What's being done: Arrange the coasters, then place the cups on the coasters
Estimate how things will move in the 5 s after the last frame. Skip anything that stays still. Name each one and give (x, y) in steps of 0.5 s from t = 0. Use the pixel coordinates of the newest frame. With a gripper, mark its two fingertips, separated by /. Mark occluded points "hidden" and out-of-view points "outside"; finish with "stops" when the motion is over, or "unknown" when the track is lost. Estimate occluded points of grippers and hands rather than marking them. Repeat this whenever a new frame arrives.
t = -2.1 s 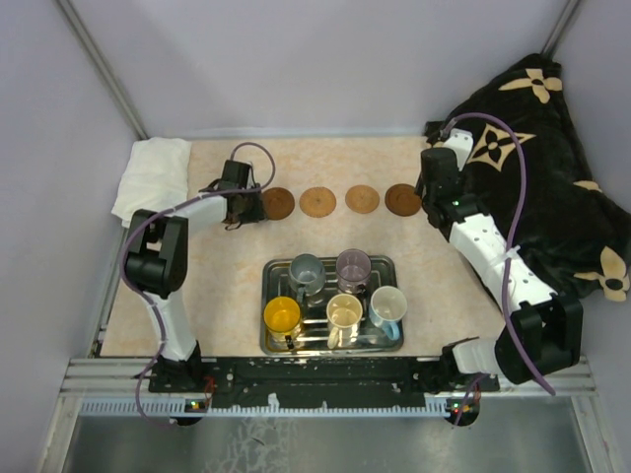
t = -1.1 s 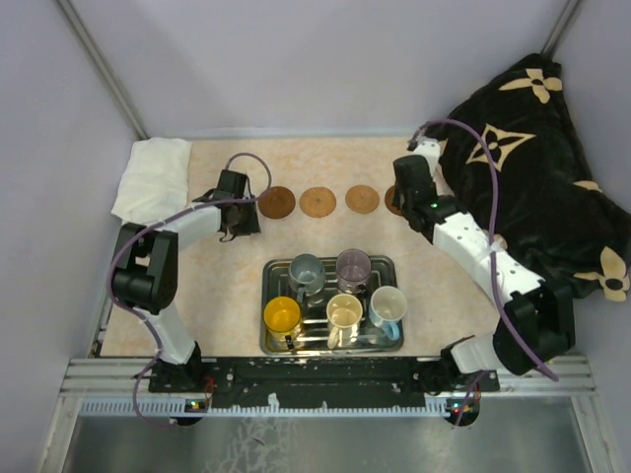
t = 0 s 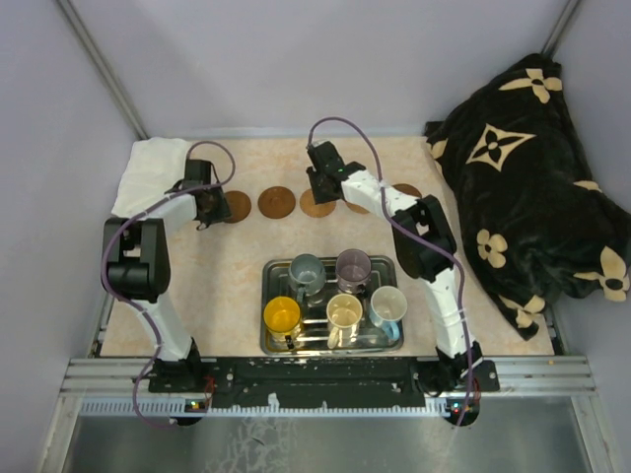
robot's left gripper: (220, 220)/(230, 216) (216, 218)/(225, 214) (217, 212)/(226, 208) (218, 212)/(227, 207) (218, 213)/(228, 209) (219, 213)/(228, 208) (218, 212)/(227, 208) (209, 193)/(222, 187) (216, 211)/(232, 207) (204, 234)/(236, 228) (197, 256)/(230, 247)
robot's right gripper: (317, 201)/(324, 199) (314, 207)/(320, 205) (314, 206)/(321, 205) (316, 207)/(322, 205) (317, 206)/(323, 204) (318, 206)/(325, 204) (319, 202)/(328, 199) (332, 185)/(351, 180) (368, 207)/(400, 204) (424, 216)/(464, 228) (444, 248)/(482, 265)

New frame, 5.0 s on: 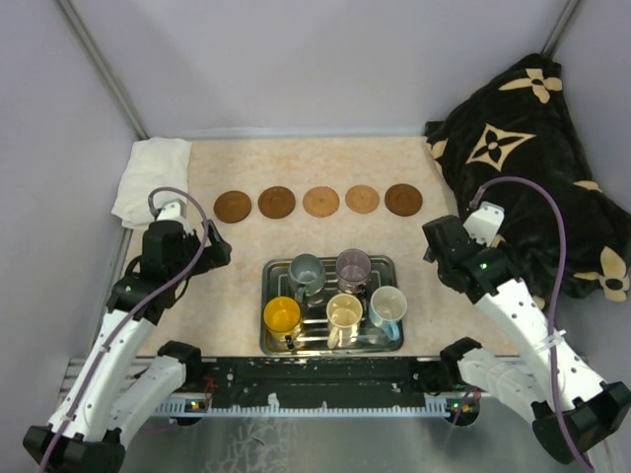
robot's left gripper: (197, 256)/(229, 246) (206, 258)/(237, 250) (221, 263)/(252, 256) (226, 261)/(256, 254) (224, 259)/(255, 251) (225, 259)/(256, 251) (224, 258)/(255, 251) (222, 260)/(254, 252) (222, 259)/(253, 251) (224, 256)/(255, 248) (227, 253)/(258, 247)
robot's right gripper: (444, 250)/(482, 267) (432, 265)/(466, 279) (408, 280)/(434, 289) (396, 299)/(421, 303) (392, 323)/(414, 324) (379, 332)/(402, 329) (383, 329)/(399, 327) (388, 329)/(392, 328) (389, 324)/(393, 324) (391, 288)/(395, 288) (415, 220)/(419, 220)

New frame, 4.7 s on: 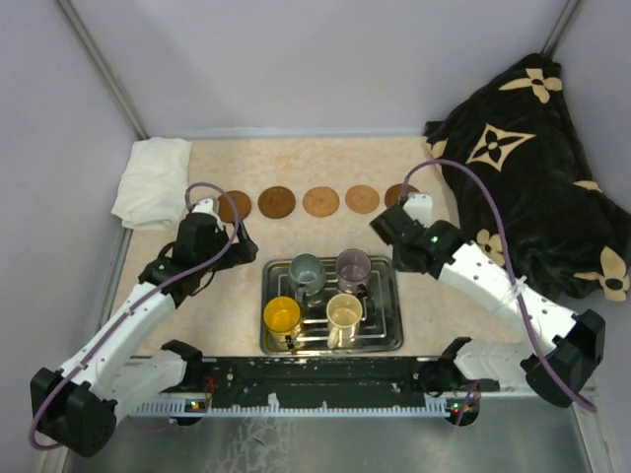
light blue mug: hidden hidden (411, 165) (411, 169) (410, 179) (409, 183) stops
robot's right gripper: (407, 259)/(411, 259) (409, 193)/(413, 193) (408, 182)/(411, 182) (407, 187)/(410, 187) (406, 195)/(410, 195) (406, 202)/(409, 202) (405, 205)/(409, 205) (405, 205)/(409, 205) (406, 207)/(410, 207) (402, 205)/(417, 206) (409, 208)/(427, 209)

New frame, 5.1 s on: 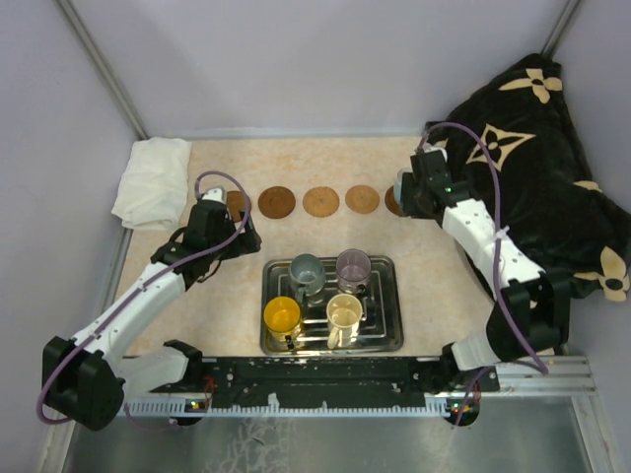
robot's right gripper: (405, 210)/(424, 211) (379, 247)/(392, 247) (361, 275)/(372, 274) (359, 286)/(371, 284) (358, 290)/(368, 288) (360, 293)/(368, 291) (360, 291)/(369, 289) (362, 289)/(369, 288) (364, 287)/(371, 286) (365, 286)/(370, 285) (361, 250)/(365, 249)

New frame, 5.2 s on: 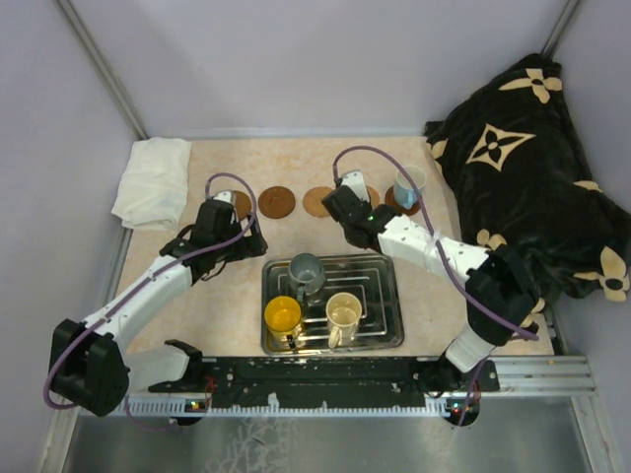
robot's right gripper: (361, 227)/(364, 226) (366, 190)/(369, 190) (364, 197)/(368, 196) (369, 206)/(373, 205) (367, 207)/(371, 206) (367, 208)/(370, 207) (365, 206)/(371, 205) (364, 205)/(371, 204) (362, 207)/(368, 206) (357, 207)/(375, 206) (352, 200)/(371, 198)

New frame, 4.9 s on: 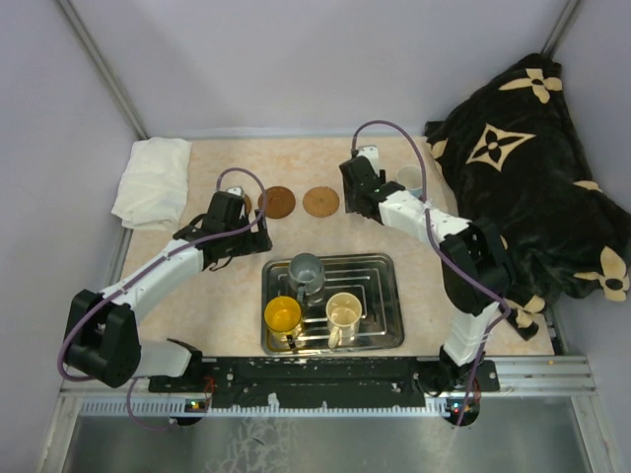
robot's left gripper: (240, 250)/(271, 244) (240, 248)/(271, 243) (248, 255)/(279, 254) (260, 266)/(291, 269) (265, 270)/(295, 274) (258, 266)/(289, 270) (250, 269)/(282, 273) (250, 271)/(282, 274) (248, 272)/(280, 274) stops
robot's right gripper: (355, 203)/(373, 201) (357, 208)/(378, 207) (364, 248)/(385, 247) (357, 271)/(375, 269) (343, 296)/(365, 292) (322, 324)/(360, 314) (331, 336)/(369, 330) (353, 339)/(387, 336) (352, 339)/(365, 336) (354, 341)/(361, 340) (357, 339)/(361, 339)

